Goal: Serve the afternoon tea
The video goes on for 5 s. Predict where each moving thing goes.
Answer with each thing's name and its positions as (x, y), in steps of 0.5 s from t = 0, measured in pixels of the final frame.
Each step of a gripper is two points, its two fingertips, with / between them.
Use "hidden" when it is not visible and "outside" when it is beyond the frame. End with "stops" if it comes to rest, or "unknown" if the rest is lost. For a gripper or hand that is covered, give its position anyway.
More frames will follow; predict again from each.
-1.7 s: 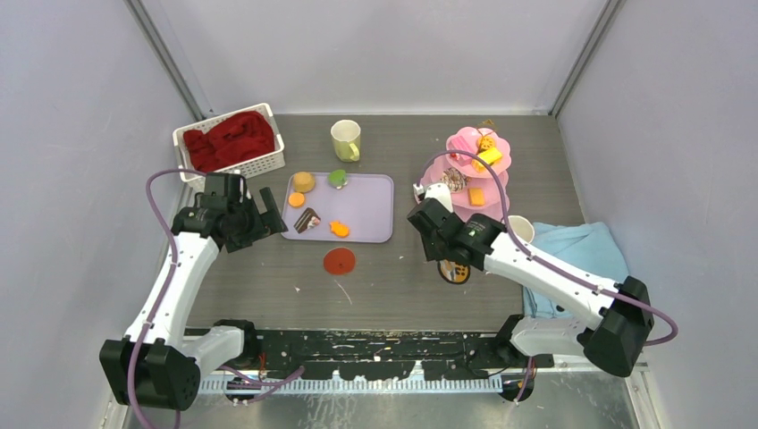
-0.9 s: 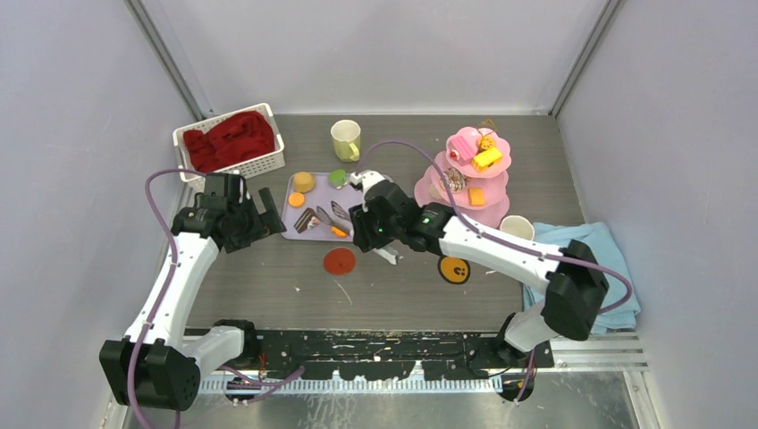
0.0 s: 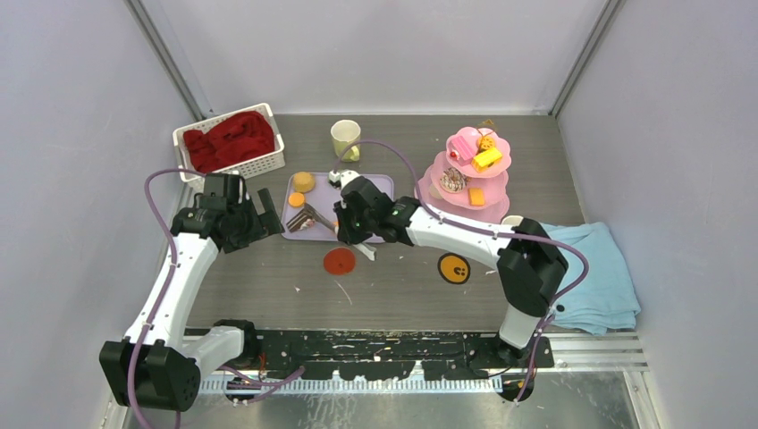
metal tongs: (340, 233) (364, 225) (387, 224) (392, 226) (391, 229) (393, 229) (402, 229) (433, 238) (467, 248) (485, 242) (485, 230)
chocolate cake slice: (301, 220) (324, 203) (353, 201) (361, 208) (360, 210) (362, 213) (371, 211) (407, 216) (446, 220) (468, 217) hidden
robot's right gripper: (341, 237)/(343, 235) (362, 230)/(368, 227) (388, 227)/(395, 225) (391, 233)/(398, 231) (387, 234)/(400, 230) (388, 234)/(398, 231) (399, 233)/(409, 230) (434, 242)/(445, 240) (462, 249)/(474, 249) (480, 241)/(492, 244) (476, 227)/(487, 231)

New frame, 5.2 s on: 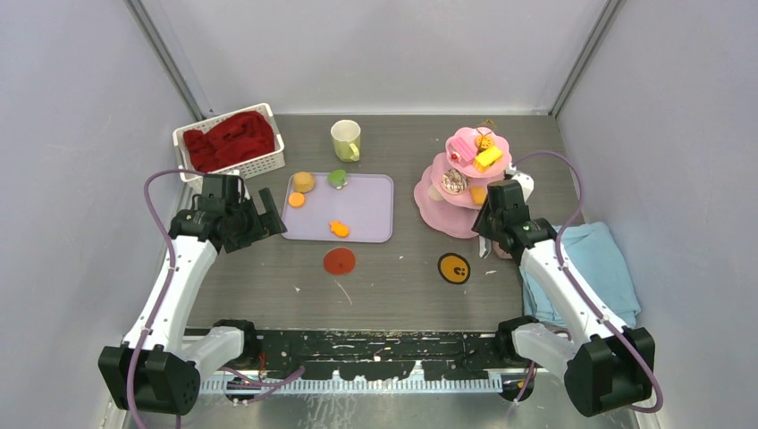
metal tongs: (486, 226) (487, 225) (488, 226) (501, 229) (519, 203) (479, 183) (450, 199) (425, 214) (409, 224) (405, 227) (395, 235)
robot's right gripper: (479, 223)/(489, 227) (482, 222)/(492, 225) (480, 221)/(495, 227) (496, 227)/(504, 230) (517, 205)/(525, 208) (477, 188)/(484, 186) (452, 204)/(458, 200) (416, 226)/(422, 222) (407, 227)/(413, 224) (402, 234)/(409, 231) (392, 242)/(399, 238)

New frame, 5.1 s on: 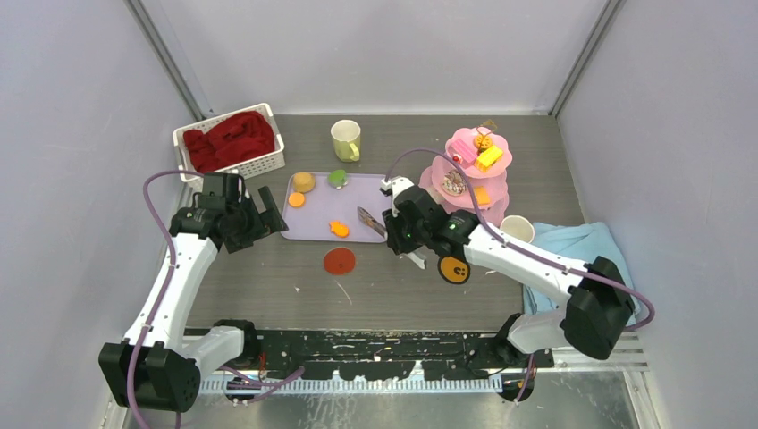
metal tongs: (392, 238) (375, 245) (372, 244) (369, 245) (370, 245) (372, 242) (401, 237) (438, 239) (458, 243) (459, 244) (449, 243)
orange fish-shaped pastry: (339, 229) (334, 229) (333, 228) (337, 225) (342, 220) (345, 215) (377, 203) (421, 202) (448, 210) (448, 217) (448, 217)
robot's right gripper: (389, 243)/(397, 239) (371, 251)/(380, 245) (364, 252)/(376, 244) (362, 254)/(374, 246) (363, 254)/(377, 244) (366, 251)/(377, 243) (393, 237)/(405, 231) (445, 240)/(459, 238) (455, 245)/(468, 244) (452, 245)/(469, 244) (447, 245)/(456, 244)

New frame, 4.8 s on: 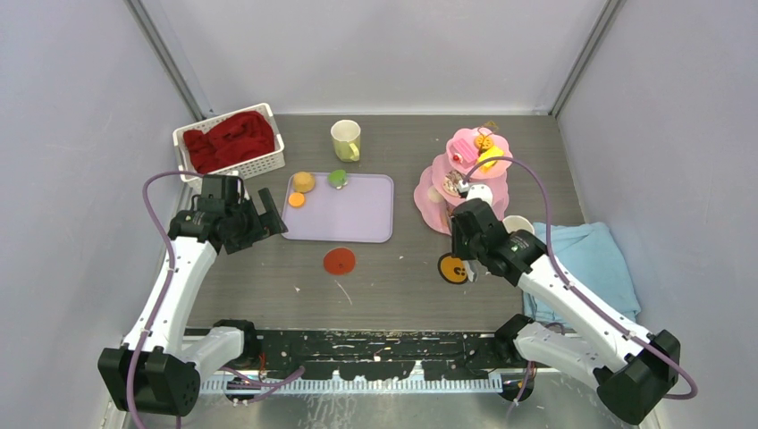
metal tongs: (459, 243) (427, 244) (376, 243) (347, 232) (335, 227) (337, 230) (341, 234) (346, 238) (349, 239) (356, 271) (357, 286)
robot's right gripper: (454, 244)/(463, 243) (423, 250)/(430, 247) (374, 249)/(383, 243) (347, 239)/(360, 230) (326, 222)/(342, 212) (322, 214)/(338, 205) (347, 236)/(365, 228) (352, 243)/(363, 239) (359, 240)/(360, 240) (370, 267)/(370, 266) (361, 291)/(374, 274)

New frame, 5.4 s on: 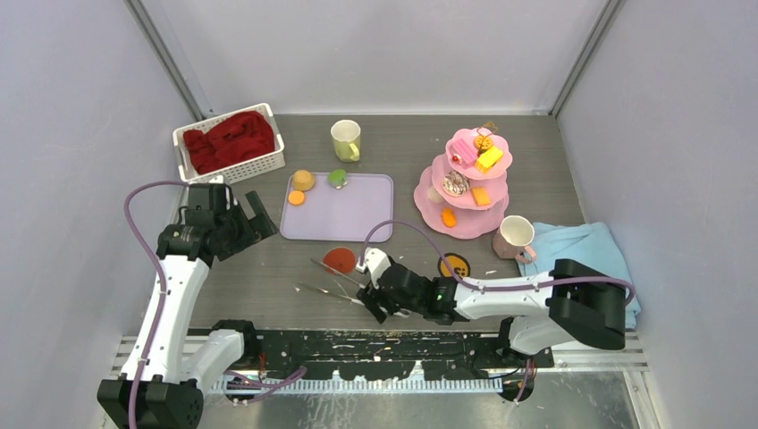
metal tongs: (355, 293) (355, 293) (361, 287) (349, 258) (345, 237) (341, 226) (336, 219) (333, 214) (342, 216) (378, 237) (425, 243)
round golden bun: (303, 181) (303, 181) (303, 181) (303, 181) (303, 181) (303, 181) (302, 180) (302, 175) (309, 174) (341, 190) (402, 192)
robot's right gripper: (366, 305)/(383, 283) (358, 304)/(372, 284) (367, 298)/(372, 292) (349, 262)/(355, 256) (351, 242)/(358, 238) (341, 234)/(352, 228) (336, 227)/(349, 221) (333, 221)/(340, 218) (345, 226)/(349, 224) (378, 246)/(384, 243) (426, 254)/(433, 253)

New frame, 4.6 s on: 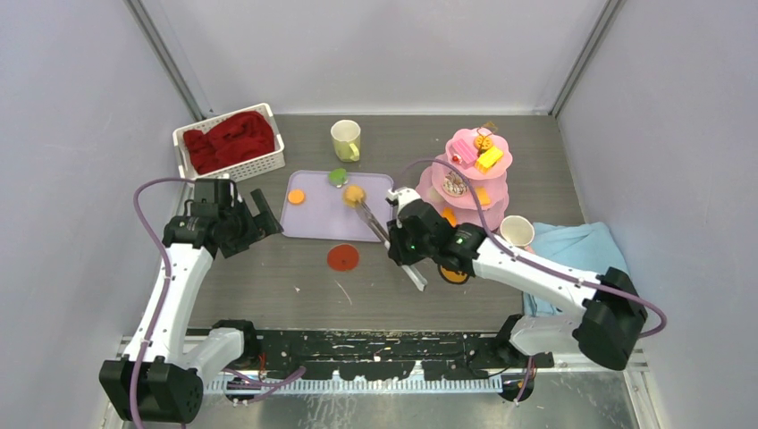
metal tongs: (391, 244) (433, 243) (442, 239) (444, 235) (443, 229) (443, 235) (448, 245) (473, 217) (520, 186) (536, 170) (519, 174)
round golden bun: (353, 196) (415, 190) (430, 187) (433, 187) (431, 183) (424, 188) (420, 195) (452, 156) (521, 119) (544, 106) (512, 118)
robot's left gripper: (249, 245)/(280, 228) (248, 243)/(280, 226) (248, 243)/(280, 226) (248, 245)/(280, 227) (249, 245)/(280, 228) (256, 243)/(287, 227) (271, 241)/(303, 229) (282, 237)/(314, 227) (283, 229)/(315, 220) (285, 224)/(317, 216) (287, 217)/(319, 210)
robot's right gripper: (392, 253)/(398, 250) (432, 252)/(440, 251) (440, 248)/(448, 248) (443, 242)/(451, 243) (443, 232)/(450, 234) (440, 246)/(447, 246) (445, 257)/(452, 257) (469, 208)/(477, 208) (522, 179)/(533, 180) (539, 180)/(548, 182) (513, 184)/(522, 185)

